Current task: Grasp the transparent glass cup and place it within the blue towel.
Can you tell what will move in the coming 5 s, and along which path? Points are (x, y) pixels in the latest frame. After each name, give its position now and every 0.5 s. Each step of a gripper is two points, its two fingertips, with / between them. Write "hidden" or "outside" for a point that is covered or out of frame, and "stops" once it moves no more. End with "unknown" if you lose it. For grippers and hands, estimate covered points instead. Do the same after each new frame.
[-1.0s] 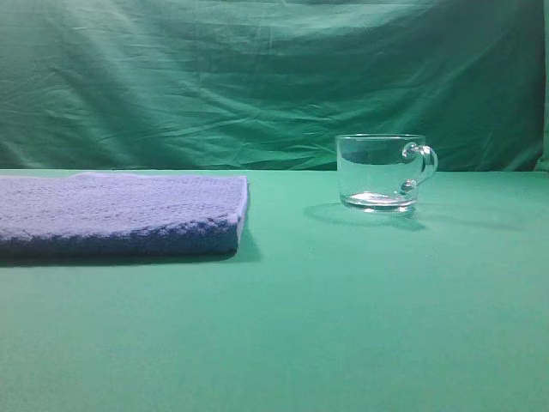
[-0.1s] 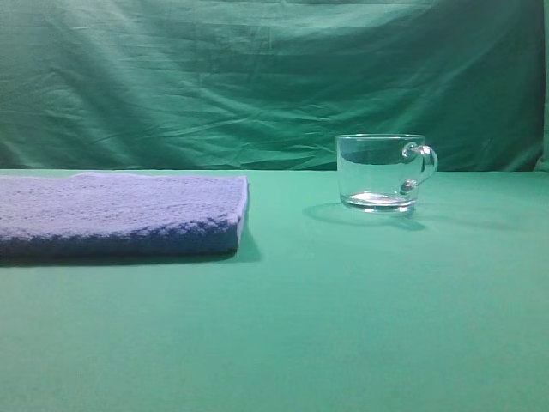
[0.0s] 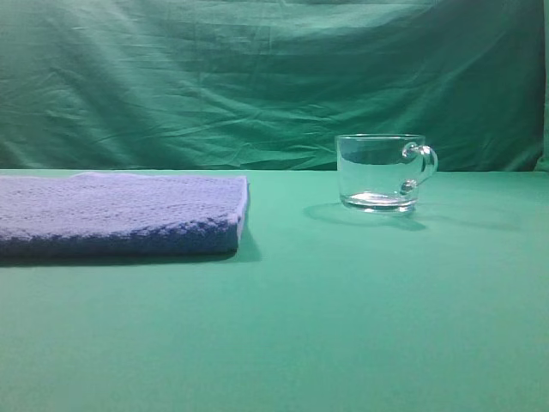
transparent glass cup: (383, 173) (383, 173) (383, 173) (383, 173) (383, 173) (373, 164) (323, 124) (274, 83) (118, 95) (31, 145) (31, 166)
black robot gripper: outside outside outside outside outside (413, 87)/(487, 93) (360, 74)/(409, 78) (307, 61)/(331, 63) (145, 86)/(164, 86) (46, 138)/(72, 136) outside

